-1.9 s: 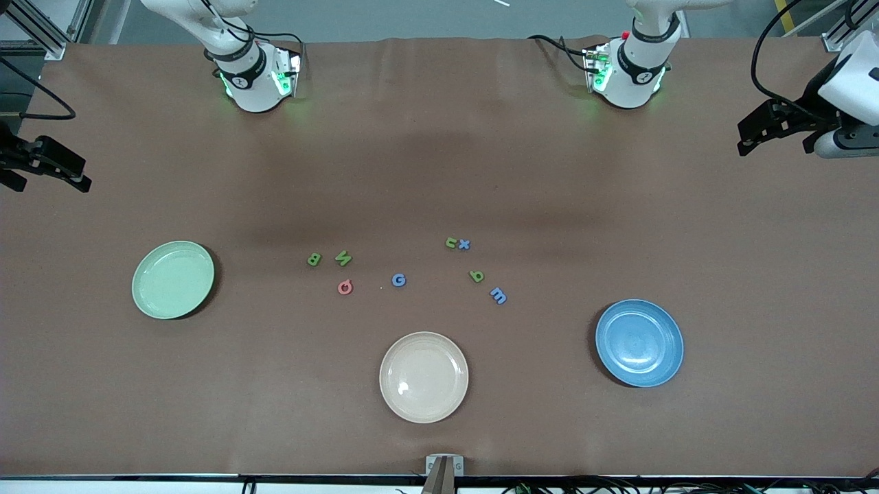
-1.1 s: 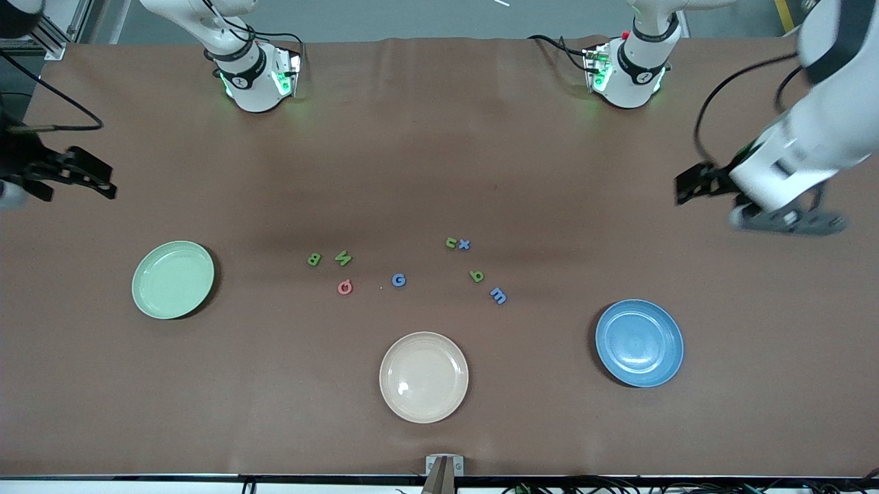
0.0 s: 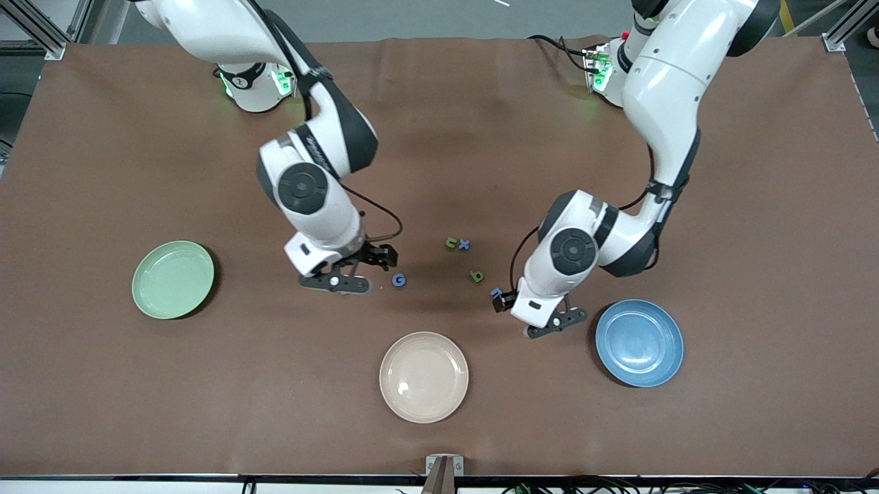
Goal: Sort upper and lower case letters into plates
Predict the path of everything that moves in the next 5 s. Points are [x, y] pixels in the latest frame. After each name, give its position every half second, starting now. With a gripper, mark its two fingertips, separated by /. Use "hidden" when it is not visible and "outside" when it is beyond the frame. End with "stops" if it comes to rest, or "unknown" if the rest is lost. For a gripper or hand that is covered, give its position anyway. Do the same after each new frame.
blue letter m: [499, 295] hidden hidden hidden hidden hidden [641, 339] stops
robot's left gripper: [507, 305]/[541, 292] [491, 306]/[515, 291] [490, 302]/[503, 292] [503, 308]/[512, 303] [607, 330]/[617, 325] [639, 338]/[658, 332] [543, 325]/[576, 307] [472, 289]/[500, 270] [470, 280]/[486, 269] [472, 279]/[487, 269] [493, 298]/[501, 292]
robot's right gripper: [345, 263]/[386, 266] [371, 266]/[408, 269] [377, 278]/[410, 281] [382, 282]/[409, 285] [390, 280]/[411, 282] [390, 283]/[406, 284] [386, 284]/[399, 285] [282, 277]/[296, 277] [186, 295]/[199, 291] [174, 296]/[186, 292] [174, 295]/[196, 286]

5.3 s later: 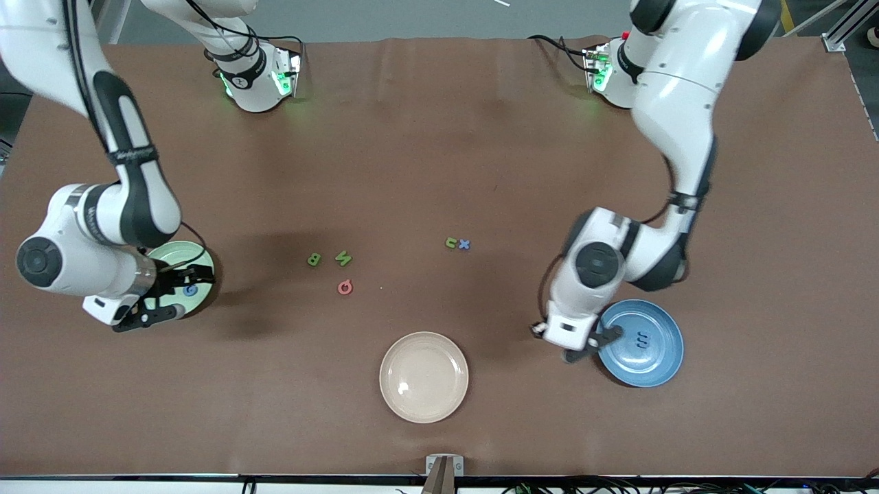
red letter Q: [345, 287] [345, 287] [345, 287] [345, 287] [345, 287] [345, 287] hidden hidden hidden [188, 273] hidden
robot's left gripper: [551, 330]/[561, 325] [635, 346]/[646, 342] [614, 340]/[642, 329] [522, 313]/[554, 295] [460, 279]/[483, 253] [464, 268]/[476, 238] [465, 265]/[471, 235] [464, 254]/[468, 228] [464, 247]/[466, 238] [506, 286]/[510, 277] [586, 316]/[593, 308]
robot's right gripper: [176, 289]/[213, 279] [268, 280]/[307, 274] [309, 283]/[345, 282] [327, 286]/[358, 286] [336, 290]/[356, 290] [339, 291]/[353, 291] [281, 287]/[296, 285] [194, 287]/[207, 283] [170, 281]/[183, 277] [175, 279]/[194, 272] [173, 274]/[211, 267]

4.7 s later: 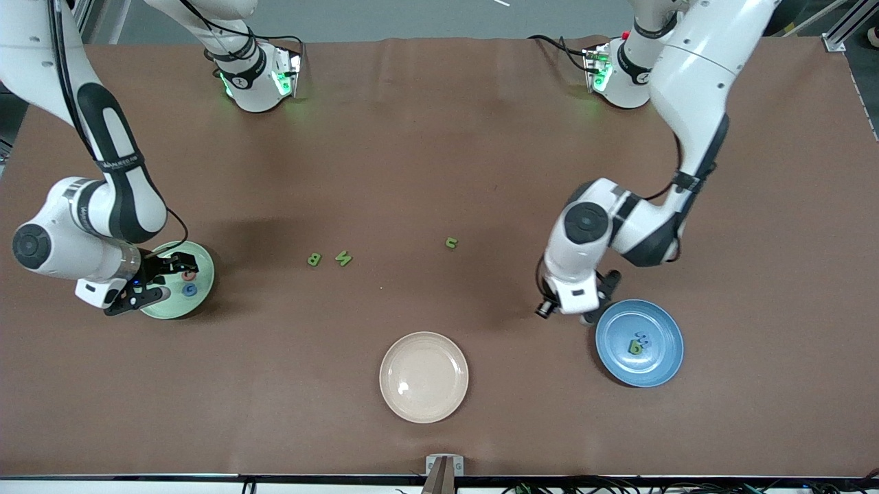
green letter B: [315, 259] [315, 259] [315, 259] [315, 259] hidden [315, 259] [295, 259] [240, 259] [189, 258] [183, 260] [177, 262]
robot's left gripper: [548, 307]/[554, 298] [608, 319]/[616, 312] [624, 321]/[632, 315] [617, 331]/[642, 312] [581, 325]/[609, 302] [466, 275]/[494, 253] [439, 254]/[457, 234] [445, 257]/[459, 237] [444, 253]/[456, 232] [447, 248]/[457, 229] [450, 245]/[455, 237]
robot's right gripper: [165, 280]/[195, 269] [217, 263]/[255, 263] [265, 252]/[298, 262] [287, 253]/[313, 264] [300, 254]/[323, 263] [307, 254]/[323, 260] [312, 257]/[320, 260] [264, 250]/[273, 252] [181, 256]/[190, 257] [168, 261]/[177, 261] [166, 259]/[186, 260]

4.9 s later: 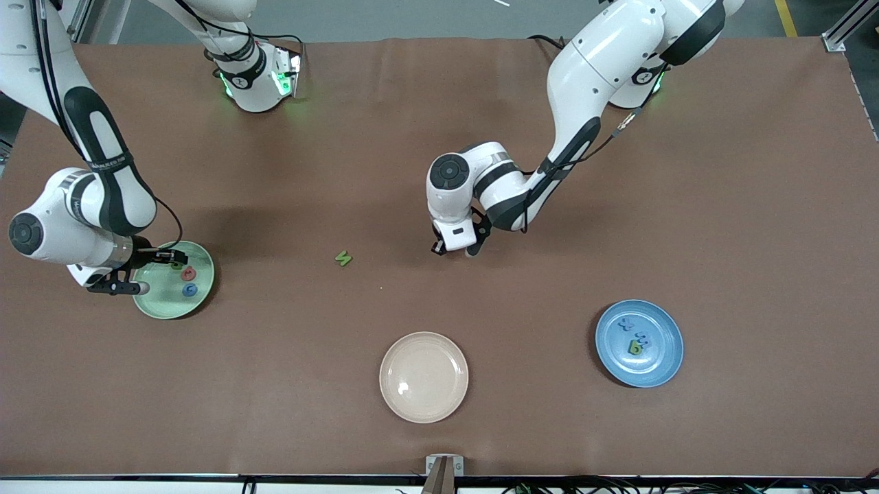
green letter N: [343, 258] [343, 258] [343, 258] [343, 258] [341, 257] [340, 256] hidden hidden hidden [176, 291] [176, 291]
robot's left gripper: [450, 244]/[454, 236] [487, 282]/[493, 273] [576, 321]/[583, 313] [622, 326]/[630, 320] [631, 329]/[639, 323] [633, 330]/[641, 324] [625, 338]/[650, 321] [619, 321]/[660, 304] [662, 281]/[715, 276] [710, 218]/[776, 213] [742, 182]/[807, 176]
robot's right gripper: [168, 259]/[185, 260] [217, 241]/[253, 253] [303, 244]/[332, 263] [329, 255]/[353, 272] [338, 261]/[348, 268] [343, 259]/[352, 265] [260, 263]/[271, 267] [169, 277]/[180, 278] [167, 295]/[178, 295] [146, 286]/[175, 286] [115, 234]/[155, 236]

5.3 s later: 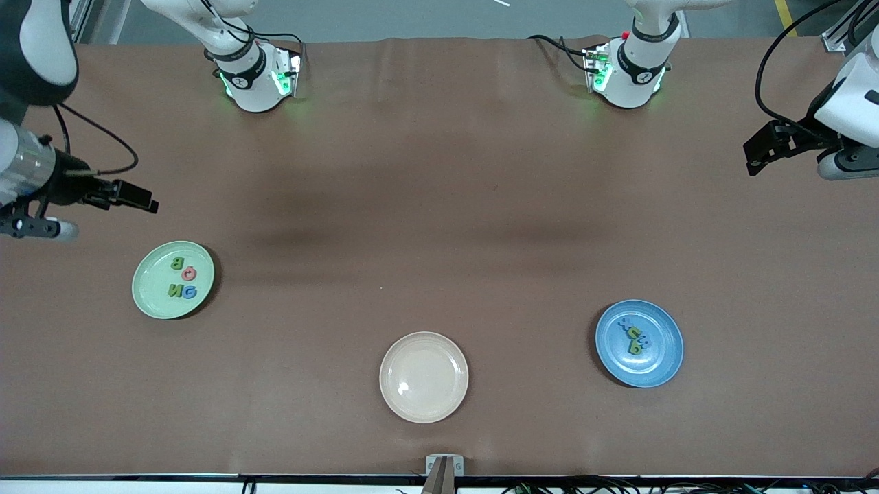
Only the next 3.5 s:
robot's left gripper: [749, 173]/[815, 166] [740, 171]/[803, 166] [737, 171]/[800, 166] [734, 171]/[797, 166] [733, 171]/[796, 166] [728, 170]/[790, 166] [728, 167]/[787, 165] [750, 164]/[810, 162]
robot's right gripper: [112, 205]/[155, 208] [56, 178]/[108, 180] [39, 215]/[94, 219] [52, 211]/[107, 215] [29, 194]/[87, 199] [25, 194]/[84, 199] stops

